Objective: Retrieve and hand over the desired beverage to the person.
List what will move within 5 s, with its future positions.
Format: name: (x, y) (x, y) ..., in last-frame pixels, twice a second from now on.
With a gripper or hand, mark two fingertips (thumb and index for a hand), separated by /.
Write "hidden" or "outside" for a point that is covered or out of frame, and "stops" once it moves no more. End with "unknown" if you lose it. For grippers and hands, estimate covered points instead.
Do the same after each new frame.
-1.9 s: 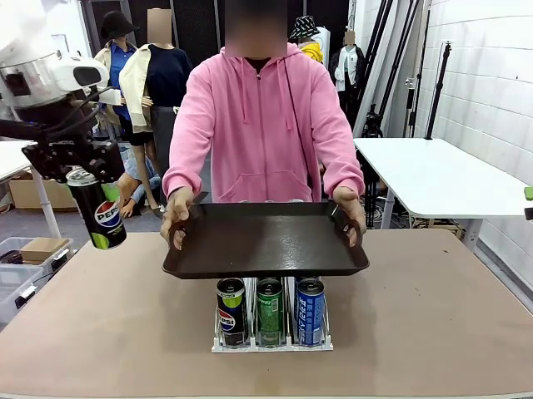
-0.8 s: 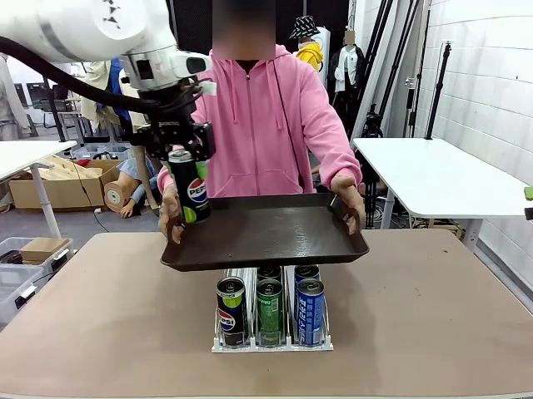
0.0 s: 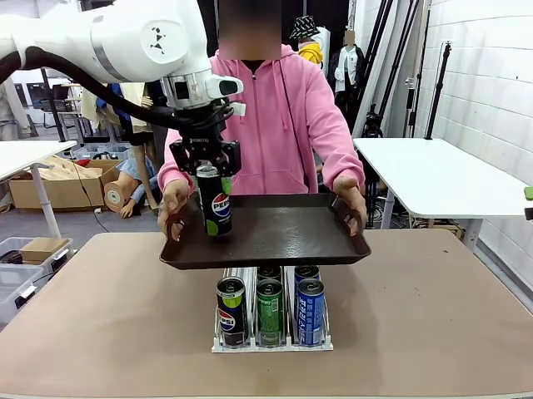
black Pepsi can: (214, 200) (217, 209) (217, 209) (218, 208) (219, 207) (220, 207) (220, 206) (223, 203) (227, 199) (235, 164) (241, 138)
dark brown serving tray: (265, 230) (264, 232) (264, 230) (264, 229) (265, 229) (266, 229) (266, 229) (268, 226) (272, 222) (277, 187) (277, 158)
hand on the left: (171, 214)/(177, 239) (172, 214)/(177, 241) (172, 214)/(177, 240) (174, 209)/(176, 239) (175, 208)/(177, 239) (176, 208)/(178, 238) (178, 207)/(179, 237) (181, 203)/(181, 234) (185, 199)/(185, 229) (193, 167)/(197, 193) (205, 143)/(209, 162)
hand on the right: (354, 207)/(352, 234) (353, 209)/(351, 235) (353, 207)/(352, 234) (352, 204)/(352, 234) (352, 204)/(353, 234) (353, 204)/(354, 234) (353, 204)/(355, 233) (355, 202)/(356, 231) (357, 199)/(357, 228) (353, 164)/(357, 190) (342, 139)/(345, 160)
robot's left gripper: (227, 192)/(203, 190) (230, 201)/(206, 199) (231, 200)/(206, 198) (236, 182)/(201, 177) (237, 166)/(201, 159) (237, 167)/(201, 160) (237, 166)/(201, 160) (237, 166)/(201, 160) (236, 155)/(199, 150) (187, 99)/(145, 105) (97, 91)/(64, 122)

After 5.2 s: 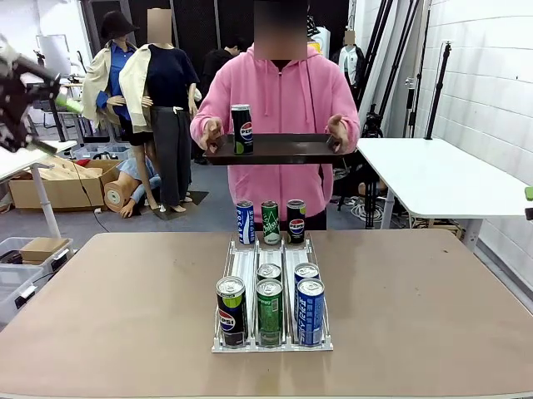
black Pepsi can: (242, 130) (247, 162) (251, 192) (250, 198) stops
dark brown serving tray: (276, 149) (274, 176) (274, 203) (274, 210) stops
blue Pocari Sweat can: (246, 222) (246, 222) (246, 222) (246, 222) (245, 220) (242, 216) (237, 168) (236, 142) (236, 145) stops
hand on the left: (210, 135)/(213, 151) (217, 165)/(221, 181) (221, 191)/(219, 209) (230, 200)/(220, 222) (246, 203)/(234, 227) (242, 198)/(233, 223) (234, 153)/(228, 171) (235, 129)/(228, 142) (235, 132)/(228, 145) stops
hand on the right: (336, 132)/(337, 150) (325, 164)/(326, 179) (321, 196)/(323, 207) (320, 205)/(322, 215) stops
robot's left gripper: (81, 112)/(57, 148) (47, 158)/(35, 197) (41, 167)/(31, 207) (42, 167)/(30, 206) (34, 176)/(26, 217) (16, 199)/(14, 238) (26, 192)/(27, 231) (27, 189)/(29, 228) (23, 182)/(27, 220) (27, 179)/(30, 217) (26, 178)/(30, 217)

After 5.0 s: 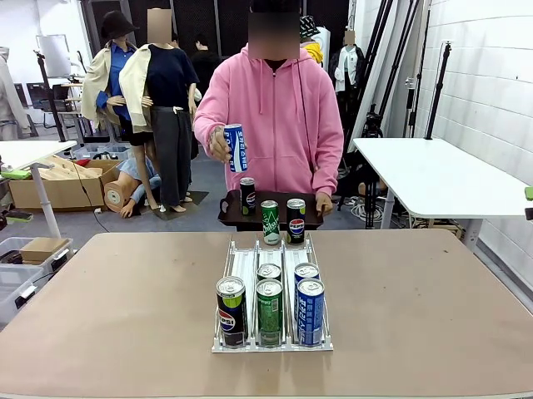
black Pepsi can: (248, 196) (248, 196) (248, 196) (248, 196) (248, 197) (247, 197) (242, 195) (235, 195) (237, 194) (241, 191) (244, 190)
dark brown serving tray: (272, 210) (272, 210) (272, 210) (272, 210) (271, 210) (271, 210) (265, 208) (259, 208) (261, 206) (265, 203) (267, 203)
blue Pocari Sweat can: (236, 148) (236, 150) (238, 170) (244, 217) (244, 220) stops
hand on the left: (235, 136)/(229, 150) (235, 137)/(229, 152) (234, 155)/(229, 173) (243, 199)/(236, 223) (232, 202)/(225, 219) (220, 204)/(215, 215) (218, 199)/(214, 211) (211, 199)/(207, 211) (213, 198)/(209, 209) (218, 195)/(213, 207) (222, 195)/(216, 206)
hand on the right: (320, 208)/(321, 216) (320, 208)/(321, 216) (320, 208)/(321, 216) (320, 208)/(321, 216) (319, 208)/(321, 216) (319, 209)/(321, 216) (314, 207)/(316, 215) (308, 206)/(310, 215) (308, 204)/(311, 213) (312, 199)/(315, 209) (316, 196)/(317, 208)
robot's right gripper: (526, 214)/(526, 194) (526, 214)/(526, 194) (526, 214)/(526, 194) (526, 214)/(526, 194) (526, 214)/(526, 194) (526, 214)/(526, 194) (526, 214)/(526, 194) (526, 214)/(526, 194) (501, 209)/(499, 188) (458, 203)/(445, 182) (426, 204)/(402, 186)

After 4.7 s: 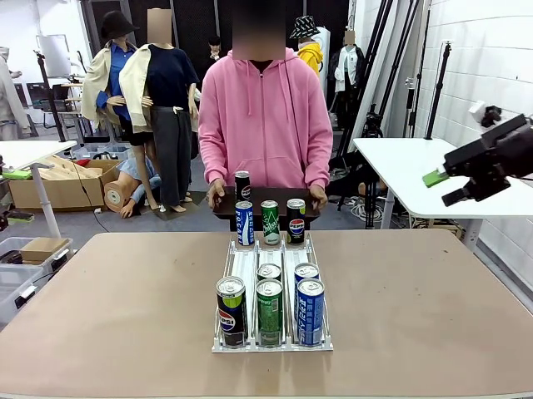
robot's right gripper: (444, 202)/(426, 183) (414, 206)/(387, 190) (385, 214)/(351, 204) (365, 233)/(327, 228) (344, 251)/(305, 249) (338, 270)/(298, 272) (336, 281)/(296, 286) (337, 286)/(296, 294) (332, 289)/(292, 298) stops

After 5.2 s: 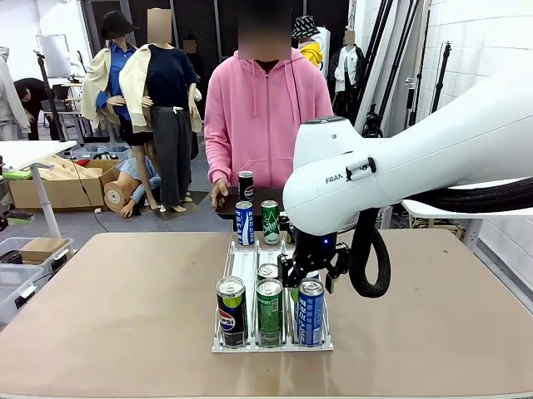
blue Pocari Sweat can: (311, 313) (313, 313) (314, 313) (314, 312) (315, 302) (320, 284) (322, 257) (344, 241) (403, 227) (435, 225) (446, 228)
blue Pocari Sweat can: (306, 295) (307, 295) (307, 295) (307, 296) (307, 301) (309, 310) stops
robot's right gripper: (327, 291)/(293, 298) (323, 293)/(299, 298) (323, 293)/(299, 298) (323, 293)/(299, 298) (324, 281)/(299, 287) (330, 265)/(303, 272) (331, 236)/(304, 245) (350, 220)/(323, 228) (410, 204)/(385, 212) (444, 203)/(424, 210) (461, 206)/(442, 211)

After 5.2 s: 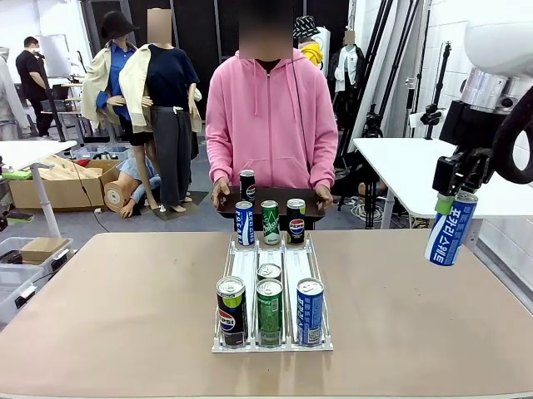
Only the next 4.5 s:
black Pepsi can: (247, 190) (246, 190) (245, 189) (241, 175) (240, 150) (239, 155) (231, 179) (227, 200) stops
dark brown serving tray: (271, 204) (270, 204) (268, 202) (266, 189) (269, 167) (273, 175) (270, 201) (271, 222) stops
blue Pocari Sweat can: (451, 229) (451, 229) (451, 229) (451, 229) (451, 229) (451, 229) (451, 229) (447, 223) (428, 200) (393, 173)
hand on the left: (227, 193)/(220, 204) (226, 193)/(219, 205) (224, 192)/(218, 204) (219, 179)/(214, 192) (215, 152)/(212, 170) (209, 157)/(204, 177) (197, 183)/(193, 204) (184, 205)/(187, 229) (179, 210)/(185, 235) (178, 208)/(184, 231)
hand on the right: (321, 196)/(321, 209) (321, 196)/(320, 209) (319, 194)/(318, 207) (318, 180)/(317, 193) (324, 153)/(325, 170) (339, 159)/(340, 180) (347, 187)/(346, 207) (354, 207)/(352, 227) stops
robot's right gripper: (460, 206)/(441, 212) (460, 207)/(441, 212) (460, 207)/(441, 212) (461, 207)/(442, 212) (461, 207)/(442, 212) (461, 207)/(442, 212) (461, 207)/(442, 212) (460, 206)/(441, 212) (440, 180)/(421, 187) (404, 149)/(386, 156)

